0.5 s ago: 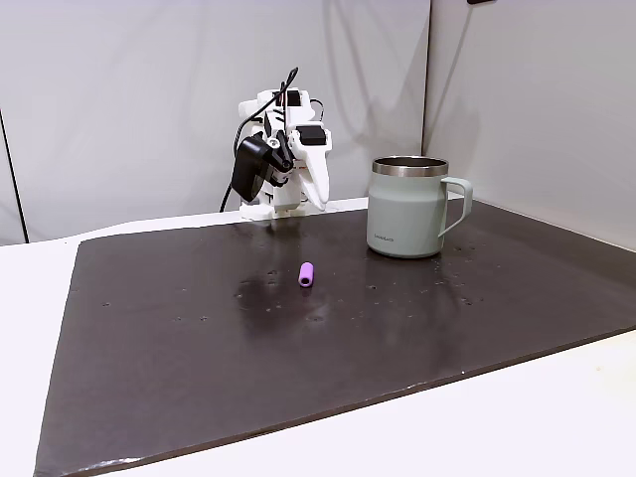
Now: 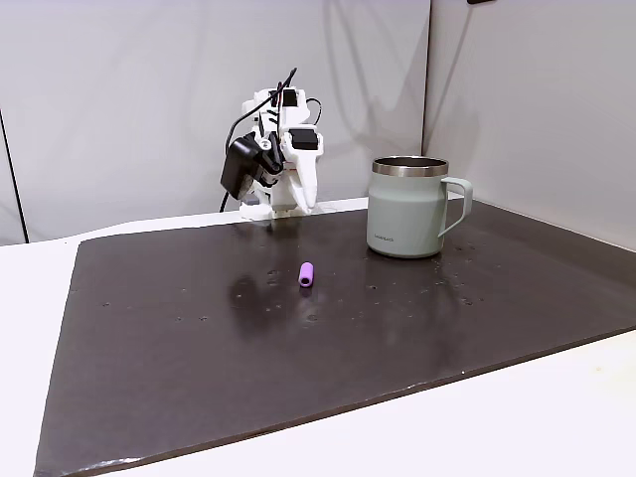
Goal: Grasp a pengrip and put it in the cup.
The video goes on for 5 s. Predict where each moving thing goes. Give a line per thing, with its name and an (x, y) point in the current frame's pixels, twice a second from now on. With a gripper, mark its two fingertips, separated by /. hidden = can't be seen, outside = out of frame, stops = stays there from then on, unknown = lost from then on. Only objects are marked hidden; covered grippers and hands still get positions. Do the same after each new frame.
purple pen grip: (306, 274) (306, 274) (306, 274) (306, 274) (306, 274) (308, 275) (312, 276) (311, 226) (308, 143) (379, 96) (414, 115)
white robot gripper: (307, 213)/(312, 208) (281, 211)/(292, 208) (255, 210)/(272, 208) (252, 222)/(279, 222) (283, 255)/(327, 256) (299, 275)/(346, 278) (304, 280)/(333, 281) (302, 230)/(320, 230) (298, 147)/(316, 147) (371, 101)/(388, 98) (406, 118)/(422, 117)

